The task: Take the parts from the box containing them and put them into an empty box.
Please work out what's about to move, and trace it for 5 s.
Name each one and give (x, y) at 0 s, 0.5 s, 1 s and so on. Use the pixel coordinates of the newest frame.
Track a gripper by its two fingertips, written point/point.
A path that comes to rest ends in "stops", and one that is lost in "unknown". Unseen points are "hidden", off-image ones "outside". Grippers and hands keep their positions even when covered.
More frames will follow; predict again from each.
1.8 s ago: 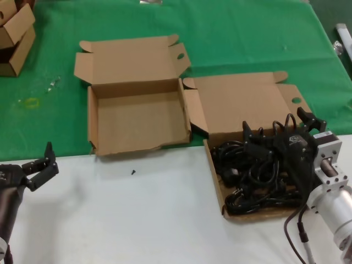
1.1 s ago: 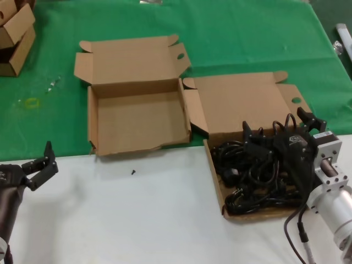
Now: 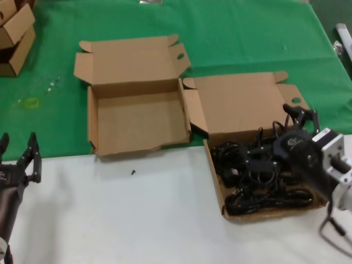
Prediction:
black bundled power cord: (268, 154) (268, 154) (268, 154) (268, 154) (268, 154) (268, 154) (270, 153) (262, 141) (215, 114) (159, 101) (140, 97)
robot's left gripper: (11, 138)/(39, 136) (20, 136)/(31, 135) (24, 135)/(28, 135) stops
robot's right gripper: (240, 141)/(285, 107) (264, 163)/(277, 106) (295, 173)/(280, 119) (294, 177)/(271, 128) (291, 174)/(271, 134) (284, 168)/(270, 138) (278, 160)/(272, 149) (271, 145)/(269, 138) (224, 115)/(222, 106) (168, 103)/(166, 94) (145, 99)/(143, 92)

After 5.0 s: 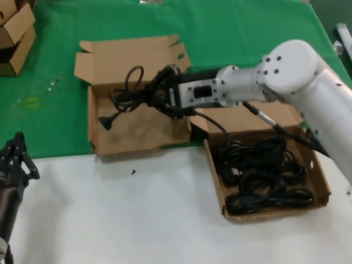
black bundled power cord: (140, 97) (140, 99) (142, 104) (143, 108) (144, 112) stops
robot's left gripper: (24, 135)/(28, 135) (24, 135)/(28, 135) (24, 135)/(28, 135) (24, 135)/(28, 135) (23, 136)/(28, 135) (19, 136)/(32, 135) (10, 138)/(40, 136) outside/(50, 140) outside/(53, 142) stops
robot's right gripper: (145, 99)/(143, 92) (144, 102)/(142, 95) (142, 110)/(139, 99) (152, 104)/(149, 80) (165, 107)/(162, 64) (163, 114)/(170, 65) (168, 117)/(190, 71) (184, 119)/(219, 80) (211, 121)/(256, 93) (243, 124)/(296, 109) (247, 125)/(300, 111)

